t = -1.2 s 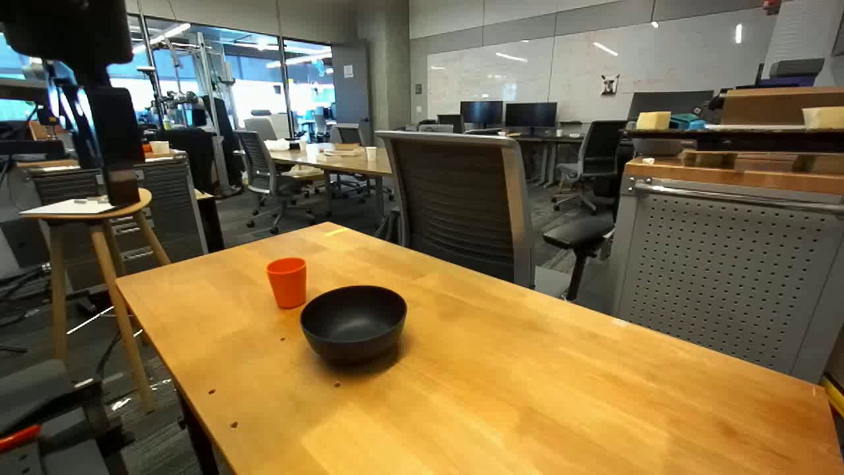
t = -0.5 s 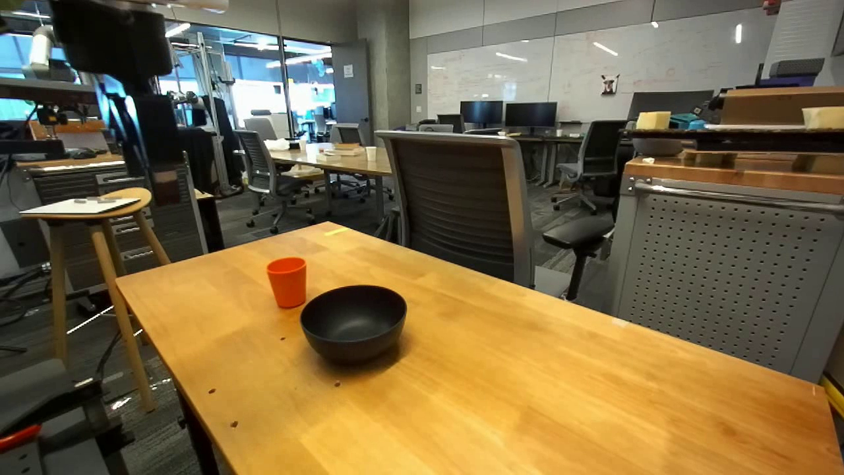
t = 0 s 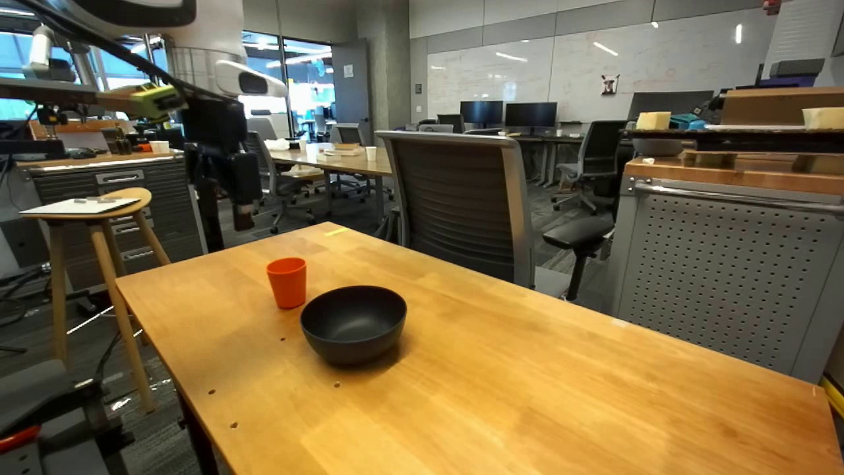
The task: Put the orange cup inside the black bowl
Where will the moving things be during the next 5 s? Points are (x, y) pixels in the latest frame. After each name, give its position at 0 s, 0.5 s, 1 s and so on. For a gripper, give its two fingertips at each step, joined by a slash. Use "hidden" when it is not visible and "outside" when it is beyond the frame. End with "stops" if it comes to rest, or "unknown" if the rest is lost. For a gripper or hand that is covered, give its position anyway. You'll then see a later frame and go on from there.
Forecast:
orange cup: (287, 282) (287, 282) (287, 282) (287, 282) (286, 283) (287, 269) (303, 271) (329, 293) (355, 314) stops
gripper: (244, 229)/(212, 218) (302, 249)/(268, 244) (334, 271)/(301, 266) (312, 272)/(289, 263) (297, 287)/(290, 283) (293, 284)/(291, 282) (305, 237)/(304, 236) (340, 275)/(339, 273) (360, 312)/(359, 310) (356, 291)/(346, 278) (304, 204)/(288, 189)

